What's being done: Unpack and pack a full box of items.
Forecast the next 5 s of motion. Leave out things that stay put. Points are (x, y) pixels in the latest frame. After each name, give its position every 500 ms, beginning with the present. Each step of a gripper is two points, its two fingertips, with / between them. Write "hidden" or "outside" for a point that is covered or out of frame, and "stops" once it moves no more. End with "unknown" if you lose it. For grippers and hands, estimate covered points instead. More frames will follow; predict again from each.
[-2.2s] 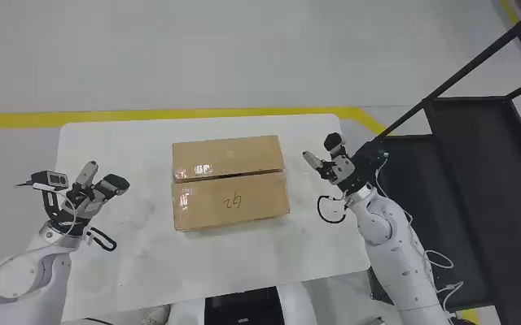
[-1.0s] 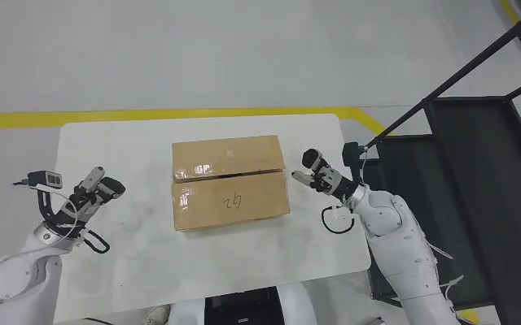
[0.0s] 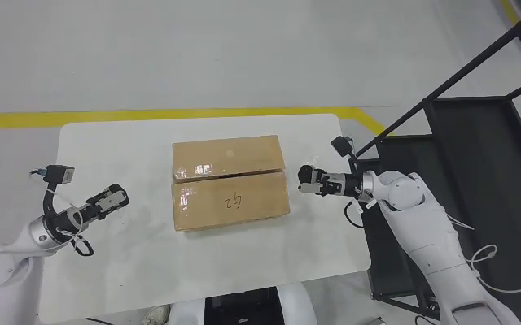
brown cardboard box: (230, 184) (230, 184) (230, 184) (230, 187) (230, 192) (230, 197) (229, 201) (230, 204) (230, 203) (230, 198) (228, 188)
robot's right gripper: (301, 190)/(299, 174) (294, 187)/(296, 175) (278, 190)/(278, 180) (284, 211)/(275, 201) (281, 264)/(279, 240) (278, 257)/(281, 230) (284, 262)/(280, 233) (283, 216)/(278, 205) (264, 180)/(267, 187) (267, 149)/(262, 158) (249, 108)/(252, 116)

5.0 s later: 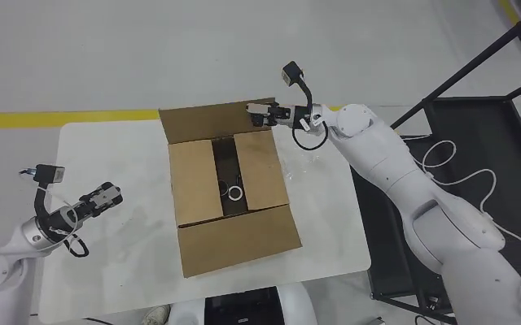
brown cardboard box: (228, 188) (229, 193) (230, 197) (229, 196) (229, 191) (229, 191) (229, 191) (229, 191) (222, 194) (212, 197) (210, 197)
white ring: (235, 193) (235, 193) (235, 194) (234, 197) (234, 197) (234, 197) (234, 197) (234, 197) hidden (224, 207) (224, 207)
robot's left gripper: (122, 188)/(116, 190) (127, 191)/(122, 193) (129, 193)/(124, 195) (131, 193)/(127, 195) (118, 186)/(104, 192) (111, 190)/(92, 196) (109, 190)/(89, 198) (124, 174)/(111, 176) (118, 176)/(102, 180) (104, 172)/(66, 182) (69, 172)/outside
robot's right gripper: (249, 108)/(252, 116) (240, 103)/(259, 106) (235, 119)/(259, 119) (241, 115)/(257, 114) (236, 170)/(244, 170) (213, 201)/(230, 193) (212, 201)/(228, 193) (212, 201)/(228, 194) (196, 208)/(214, 206) (179, 221)/(184, 211) (132, 236)/(148, 218)

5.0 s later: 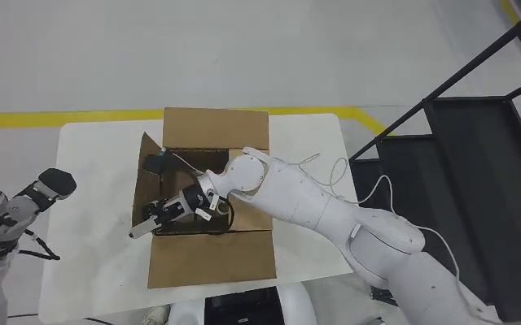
robot's left gripper: (69, 172)/outside (92, 168)/(32, 177) (113, 174)/(93, 164) (148, 183)/(142, 172) (121, 172)/(103, 164) (137, 180)/(99, 187) (199, 182)/(199, 178) (225, 177)/(239, 175) (244, 165)/(253, 159) (268, 172)/(272, 170) (286, 169)/(292, 165)
robot's right gripper: (132, 236)/(148, 218) (118, 239)/(143, 223) (128, 224)/(145, 209) (192, 190)/(195, 180) (233, 193)/(232, 181) (234, 193)/(245, 179) (275, 191)/(276, 184) (274, 201)/(274, 193) (270, 220)/(268, 205) (277, 243)/(268, 212) (280, 229)/(280, 210)

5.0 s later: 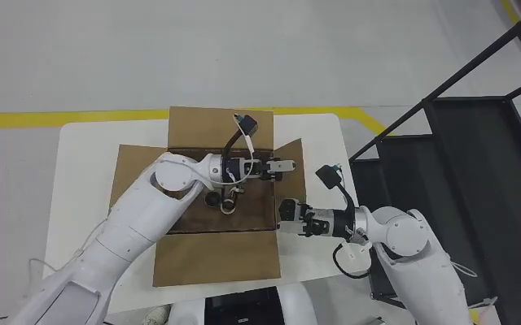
robot's left gripper: (286, 169)/(292, 165) (229, 165)/(223, 170) (181, 199)/(162, 210) (148, 193)/(107, 204) (129, 197)/(81, 214) (130, 198)/(83, 219) stops
robot's right gripper: (280, 229)/(280, 210) (279, 189)/(292, 192) (267, 180)/(287, 189) (230, 198)/(259, 186) (205, 204)/(246, 181) (205, 201)/(244, 174) (206, 200)/(244, 173) (207, 200)/(244, 172) (207, 196)/(244, 170) stops

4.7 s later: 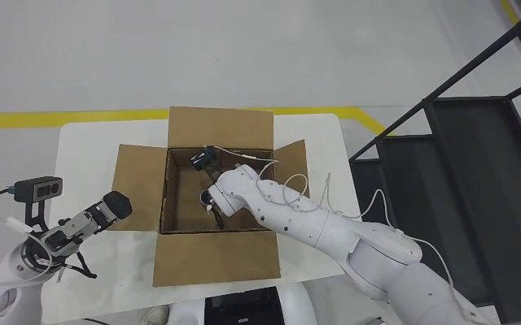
hollow metal cylinder: (208, 197) (208, 197) (208, 197) (207, 198) (207, 199) hidden hidden (223, 186) (224, 187) (228, 186) (267, 176)
robot's right gripper: (207, 195)/(243, 169) (207, 195)/(243, 169) (205, 198)/(240, 171) (197, 210)/(229, 176) (191, 215)/(221, 181) (201, 206)/(216, 190) (203, 195)/(217, 180) (222, 199)/(235, 179) (222, 199)/(236, 179) (222, 199)/(236, 179) (259, 185)/(273, 165)

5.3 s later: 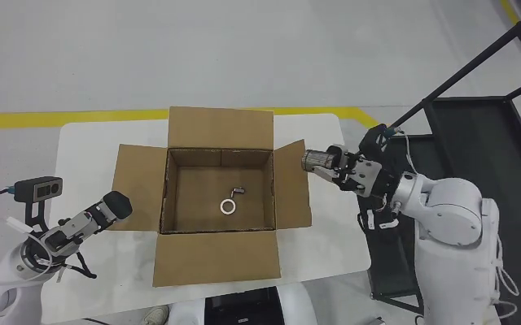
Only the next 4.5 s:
hollow metal cylinder: (317, 162) (333, 169) (331, 180) (335, 180) (336, 180) (335, 181) (335, 181) hidden hidden (335, 181)
robot's right gripper: (313, 170)/(325, 154) (345, 174)/(361, 169) (323, 179)/(339, 176) (326, 175)/(342, 172) (327, 181)/(343, 179) (320, 180)/(349, 177) (333, 157)/(375, 156) (276, 190)/(312, 142) (220, 226)/(241, 175) (215, 222)/(237, 174)

